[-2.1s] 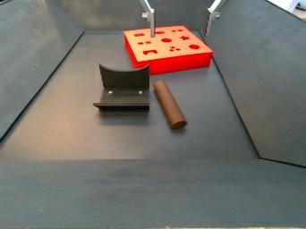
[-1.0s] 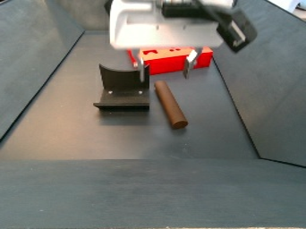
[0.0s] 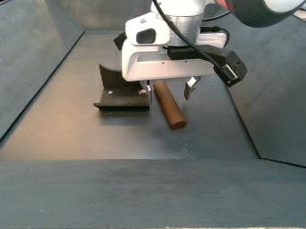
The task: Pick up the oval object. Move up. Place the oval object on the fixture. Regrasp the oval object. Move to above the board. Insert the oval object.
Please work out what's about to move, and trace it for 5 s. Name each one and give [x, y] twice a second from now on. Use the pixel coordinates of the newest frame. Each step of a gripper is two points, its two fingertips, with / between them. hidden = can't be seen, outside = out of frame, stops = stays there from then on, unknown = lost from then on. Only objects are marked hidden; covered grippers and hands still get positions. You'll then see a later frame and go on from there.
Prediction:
brown oval peg: [169, 104] [170, 104] [174, 104] [175, 104] [174, 102] [176, 85] [178, 64] [178, 39] [170, 21] [151, 18] [134, 20]
gripper: [151, 102]/[184, 98] [156, 106]/[188, 103] [165, 106]/[179, 104] [166, 106]/[180, 104] [165, 104]/[179, 102] [167, 88]/[182, 86] [167, 69]/[184, 68] [170, 40]/[189, 39] [155, 22]/[175, 23] [139, 21]/[158, 22] [125, 23]/[143, 24]

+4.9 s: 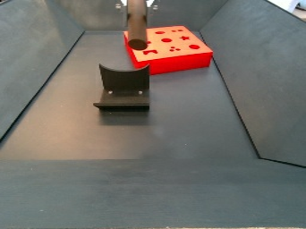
brown oval peg: [137, 20] [123, 21] [124, 27] [125, 56] [124, 73] stops
gripper: [127, 23]/[145, 24] [114, 22]/[133, 22] [114, 25]/[133, 25] [116, 55]/[132, 54] [115, 74]/[131, 74] [106, 75]/[140, 74] [101, 53]/[138, 53] [101, 34]/[140, 33] [122, 35]/[161, 34] [147, 41]/[184, 41] [157, 47]/[188, 51]

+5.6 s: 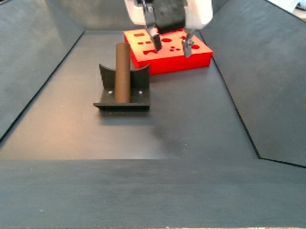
brown oval peg: [123, 73] [123, 73] [123, 73] [123, 73] [123, 73] [123, 73] [123, 73] [123, 73] [122, 72] [118, 64] [109, 41]
gripper: [159, 50]/[186, 55] [161, 53]/[181, 54] [164, 55]/[176, 50] [169, 59]/[172, 45] [172, 59]/[173, 45] [171, 59]/[174, 45] [155, 58]/[157, 43] [141, 58]/[139, 44] [131, 59]/[126, 45] [124, 50]/[121, 43] [117, 25]/[112, 13]

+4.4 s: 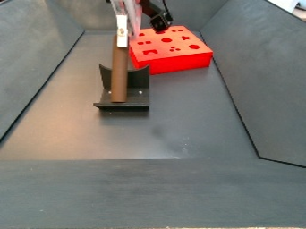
brown oval peg: [120, 68] [110, 45] [101, 22] [90, 0] [148, 0] hidden hidden hidden hidden [170, 0] [169, 0]
gripper: [126, 53]/[123, 46] [118, 31]/[114, 20] outside outside outside outside outside outside outside outside outside

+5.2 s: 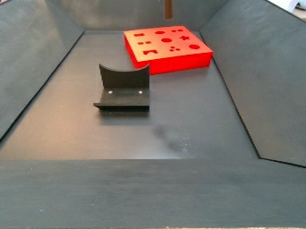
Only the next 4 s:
brown oval peg: [168, 0] [167, 3] [166, 9] [164, 9] [159, 10] [159, 11] [160, 14] [161, 19] [162, 22]
gripper: outside outside outside outside outside outside outside/[161, 2] [162, 6]/[165, 9] [162, 9]/[165, 12]

